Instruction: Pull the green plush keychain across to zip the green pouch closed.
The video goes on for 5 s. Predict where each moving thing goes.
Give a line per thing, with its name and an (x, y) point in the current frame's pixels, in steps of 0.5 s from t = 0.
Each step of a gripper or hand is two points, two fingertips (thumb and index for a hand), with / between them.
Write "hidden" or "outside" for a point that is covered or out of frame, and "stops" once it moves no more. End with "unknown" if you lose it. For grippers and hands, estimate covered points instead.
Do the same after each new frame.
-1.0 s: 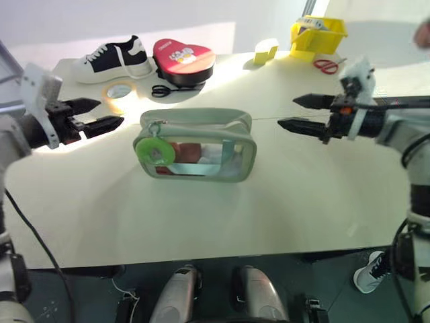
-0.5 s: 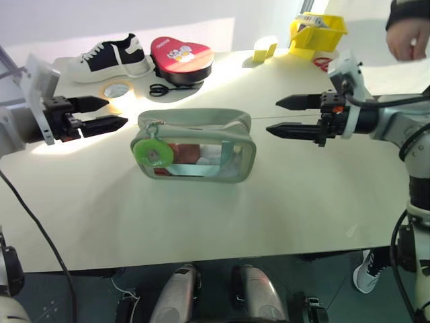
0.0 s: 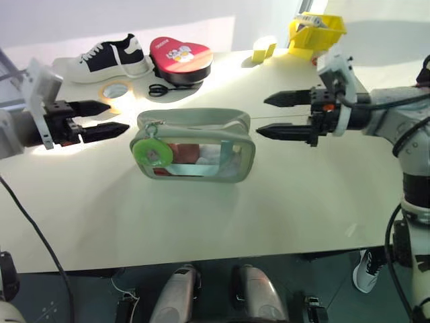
green plush keychain: (154, 152) (154, 152) (154, 152) (159, 150) (155, 102) (177, 112) (177, 112) (176, 117) (176, 117) (174, 119) (214, 121)
left gripper: (111, 106)/(130, 126) (134, 151)/(147, 178) (132, 150)/(148, 171) (152, 147)/(157, 155) (143, 94)/(147, 96) (168, 110)/(173, 112) (144, 127)/(159, 142) (147, 141)/(150, 144) (148, 141)/(151, 143) stops
right gripper: (263, 101)/(255, 131) (233, 115)/(228, 149) (229, 133)/(227, 139) (228, 133)/(226, 139) (227, 132)/(225, 139) (227, 132)/(225, 139) (227, 132)/(225, 139) (226, 133)/(224, 140) (181, 91)/(177, 114) (171, 109)/(167, 123) (216, 119)/(213, 125)
human hand: outside (417, 113)/(413, 116) (414, 115)/(411, 118) (413, 122)/(412, 127) (414, 125)/(413, 130) (406, 123)/(405, 128) (413, 127)/(411, 132) (413, 128)/(411, 133) (410, 124)/(409, 129) (419, 127)/(419, 133) outside

